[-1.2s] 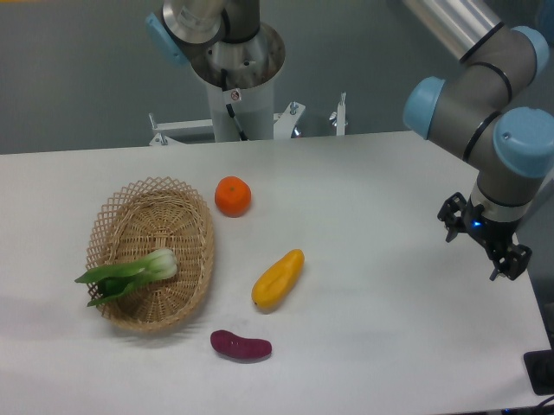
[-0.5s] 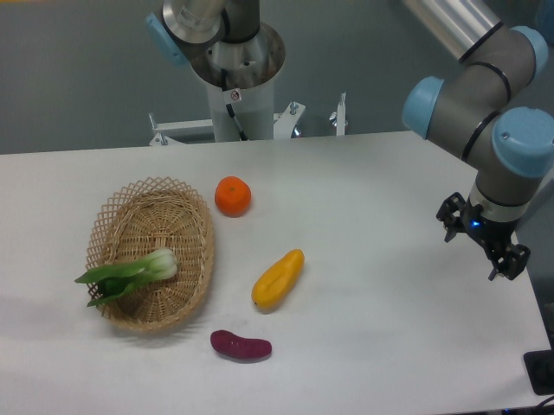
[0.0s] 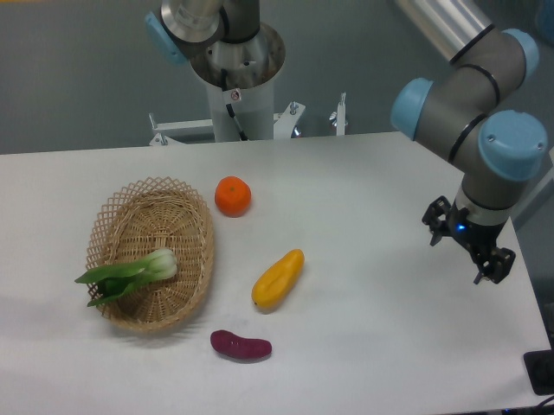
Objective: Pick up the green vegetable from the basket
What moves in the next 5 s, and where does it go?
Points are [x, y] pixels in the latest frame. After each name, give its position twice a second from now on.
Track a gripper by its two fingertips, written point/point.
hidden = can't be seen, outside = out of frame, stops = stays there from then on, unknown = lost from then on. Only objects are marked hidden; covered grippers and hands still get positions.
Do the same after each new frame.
green bok choy: [132, 275] [132, 275] [132, 275] [132, 275] [132, 275] [132, 275] [132, 275] [127, 275] [151, 281] [254, 288] [351, 285]
gripper: [479, 276]/[439, 242] [431, 297]/[390, 263] [338, 305]/[302, 270] [245, 295]/[216, 259] [191, 286]/[164, 252] [169, 284]/[143, 250] [163, 281]/[145, 256] [152, 268]/[146, 261] [174, 272]/[168, 265] [272, 284]/[264, 279] [372, 275]/[364, 270]

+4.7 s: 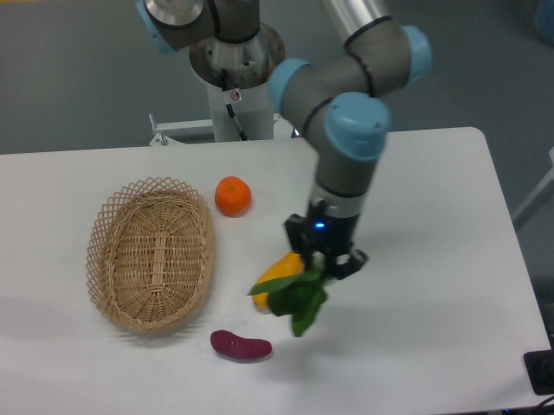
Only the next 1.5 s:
green bok choy: [300, 289] [391, 283] [438, 276] [447, 273]
gripper: [317, 279]/[309, 275] [411, 269]/[403, 264] [453, 259]/[446, 255] [463, 259]/[456, 254]

